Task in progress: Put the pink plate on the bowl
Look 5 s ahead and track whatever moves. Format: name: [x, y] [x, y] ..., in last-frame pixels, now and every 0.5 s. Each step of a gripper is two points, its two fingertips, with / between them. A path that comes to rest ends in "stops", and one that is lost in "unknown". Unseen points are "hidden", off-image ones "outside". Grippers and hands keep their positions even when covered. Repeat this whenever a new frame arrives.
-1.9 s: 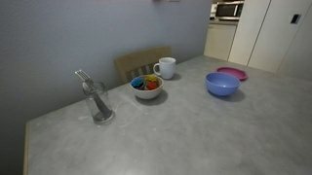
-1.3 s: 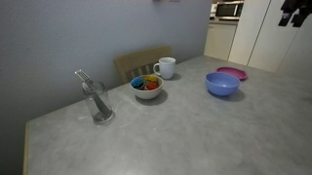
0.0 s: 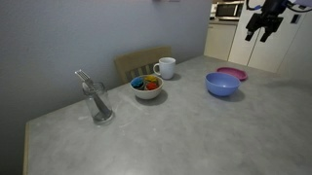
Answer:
gripper: [262, 41]/[249, 41] [250, 53]/[239, 53] [249, 53]/[237, 54] [240, 59]/[229, 62] [228, 62]/[217, 66] [228, 68]/[217, 71] [227, 70]/[217, 73] [225, 73]/[216, 75] [221, 75]/[218, 76] [221, 75]/[220, 75] [227, 70]/[226, 70]

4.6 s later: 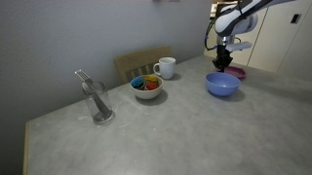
pink plate: [232, 72] [235, 69] [238, 62] [238, 56] [234, 52] [228, 55] [225, 59] [222, 65] [220, 68] [221, 71] [223, 74]
gripper: [222, 74]/[221, 75] [228, 68]/[227, 69] [231, 61]/[230, 62] [231, 56]/[230, 57] [229, 52]/[228, 53] [223, 54]/[222, 55] [220, 59]/[219, 60] [217, 65]/[216, 66] [214, 68]/[213, 69] [215, 71]/[214, 72] [216, 76]/[215, 77]

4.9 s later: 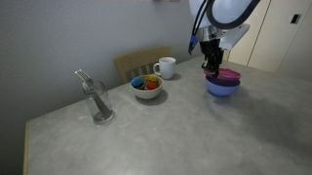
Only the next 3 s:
gripper: [216, 76]/[215, 77] [219, 78]/[218, 79] [220, 79]/[220, 81] [219, 79]/[218, 80] [219, 78]/[218, 80] [219, 73]/[218, 84] [222, 63]/[222, 76]

